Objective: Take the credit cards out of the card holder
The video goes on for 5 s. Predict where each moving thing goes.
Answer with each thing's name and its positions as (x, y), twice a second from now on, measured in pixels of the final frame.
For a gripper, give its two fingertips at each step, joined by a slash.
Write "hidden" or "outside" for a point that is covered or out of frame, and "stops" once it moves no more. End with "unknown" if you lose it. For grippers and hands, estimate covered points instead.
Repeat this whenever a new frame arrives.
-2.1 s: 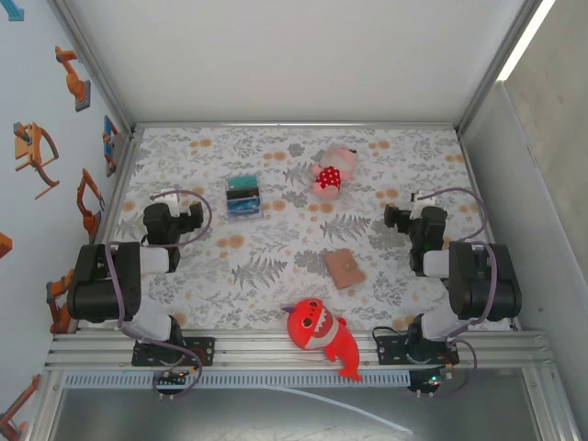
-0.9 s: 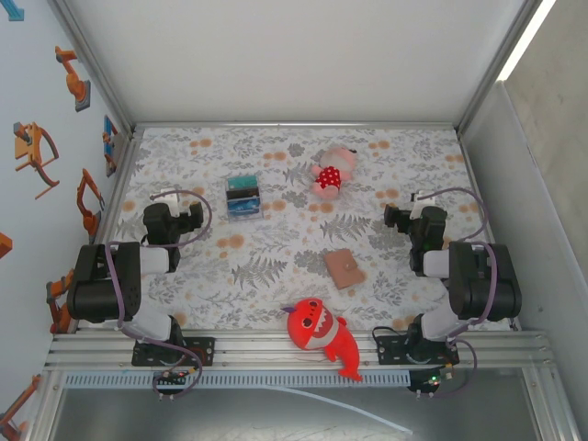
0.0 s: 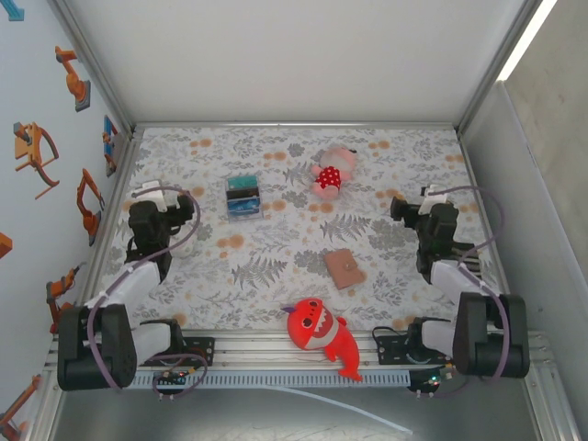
pink leather card holder: (344, 268) (344, 268) (344, 268) (344, 268) (344, 268) (341, 265) (322, 243) (303, 222) (294, 216) (290, 212) (290, 212)
robot's left gripper: (150, 198)/(183, 194) (174, 205)/(206, 201) (189, 216)/(219, 212) (192, 221)/(222, 216) (193, 222)/(223, 217) (191, 222)/(222, 216) (188, 208)/(218, 200) (219, 195)/(245, 191) (259, 201)/(281, 204) (269, 207)/(287, 209) (281, 208)/(284, 208)
robot's right gripper: (401, 196)/(433, 200) (376, 213)/(408, 216) (344, 252)/(375, 253) (331, 270)/(362, 267) (328, 274)/(357, 270) (329, 271)/(349, 267) (322, 254)/(341, 250) (297, 232)/(314, 226) (285, 225)/(302, 218) (279, 224)/(295, 216) (280, 223)/(296, 215)

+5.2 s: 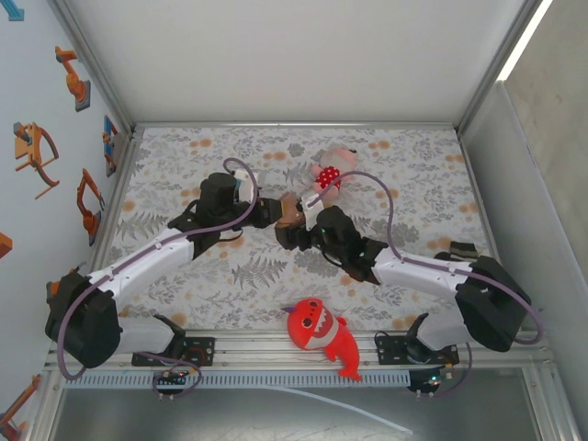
pink leather card holder: (290, 212) (288, 218) (290, 227) (294, 229) (295, 223) (292, 215) (289, 207) (287, 200) (287, 198) (282, 199) (276, 201)
robot's left gripper: (281, 207)/(284, 208) (270, 206)/(272, 207) (281, 216)/(282, 218) (286, 218)/(287, 220) (286, 210)/(289, 214) (270, 209)/(283, 221) (276, 213)/(283, 218) (279, 212)/(285, 218) (284, 212)/(286, 214) (280, 217)/(282, 217) (272, 214)/(275, 215)
robot's right gripper: (278, 225)/(300, 213) (294, 227)/(320, 207) (307, 223)/(322, 211) (295, 228)/(302, 220) (299, 218)/(302, 215) (303, 208)/(305, 207) (295, 201)/(297, 201) (295, 195)/(296, 195) (294, 193)/(296, 192) (298, 195)/(309, 195) (291, 202)/(302, 199)

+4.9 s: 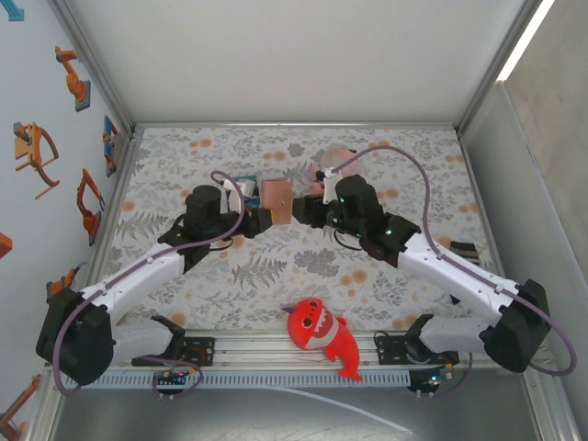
robot's right gripper: (293, 201)/(304, 199) (284, 208)/(292, 206) (276, 202)/(284, 199) (275, 203)/(285, 200) (278, 203)/(287, 201) (281, 202)/(284, 202) (289, 202)/(294, 201) (298, 201)/(308, 199) (298, 203)/(306, 199) (295, 201)/(298, 197) (295, 198)/(296, 196)

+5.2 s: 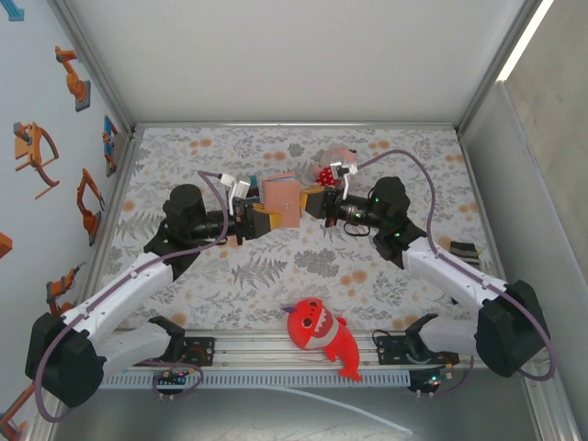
pink leather card holder: (282, 200) (287, 210) (291, 214) (295, 211) (296, 210) (295, 212) (295, 212) (297, 207) (303, 200) stops
robot's left gripper: (280, 216)/(281, 219) (281, 212)/(286, 220) (283, 210)/(294, 219) (283, 212)/(294, 219) (285, 216)/(288, 218) (285, 211)/(287, 212) (287, 216)/(289, 219) (290, 212)/(294, 215) (291, 214)/(295, 217) (286, 214)/(287, 215) (285, 216)/(286, 217)
robot's right gripper: (295, 197)/(295, 197) (297, 211)/(297, 211) (307, 208)/(307, 208) (311, 203)/(312, 203) (312, 201)/(313, 201) (298, 222)/(314, 210) (294, 222)/(306, 212) (301, 217)/(303, 216) (309, 211)/(310, 211) (308, 210)/(310, 210) (298, 215)/(315, 208)

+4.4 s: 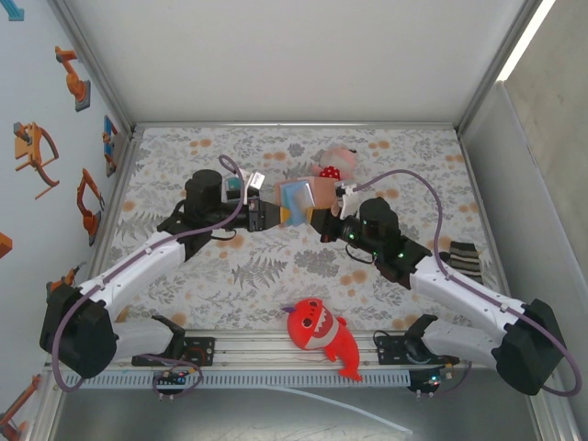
robot's right gripper: (309, 210)/(310, 210) (300, 214)/(315, 208) (292, 218)/(311, 209) (299, 215)/(315, 208) (313, 208)/(330, 204) (299, 220)/(326, 209) (306, 211)/(334, 204) (313, 212)/(343, 204) (298, 221)/(326, 209) (292, 221)/(319, 209) (299, 216)/(325, 207)

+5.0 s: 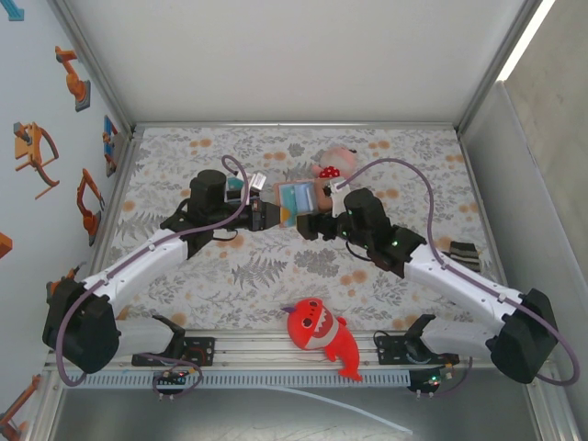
pink leather card holder: (304, 202) (306, 202) (302, 199) (291, 204) (290, 213) (294, 211) (299, 210) (302, 209) (302, 209) (301, 212) (301, 216)
robot's left gripper: (287, 216)/(288, 216) (287, 216)/(288, 216) (284, 213)/(285, 214) (262, 210)/(264, 210) (275, 219)/(277, 220) (277, 219)/(279, 220) (280, 218)/(282, 219) (281, 219)/(282, 219) (281, 219)/(282, 219) (279, 220)/(280, 220) (280, 225)/(282, 225)
robot's right gripper: (299, 216)/(324, 207) (309, 212)/(327, 207) (313, 209)/(330, 205) (322, 211)/(342, 209) (318, 213)/(331, 212) (293, 204)/(307, 202) (287, 201)/(305, 197) (285, 202)/(306, 197) (293, 201)/(314, 198) (331, 199)/(353, 199) (321, 213)/(331, 212)

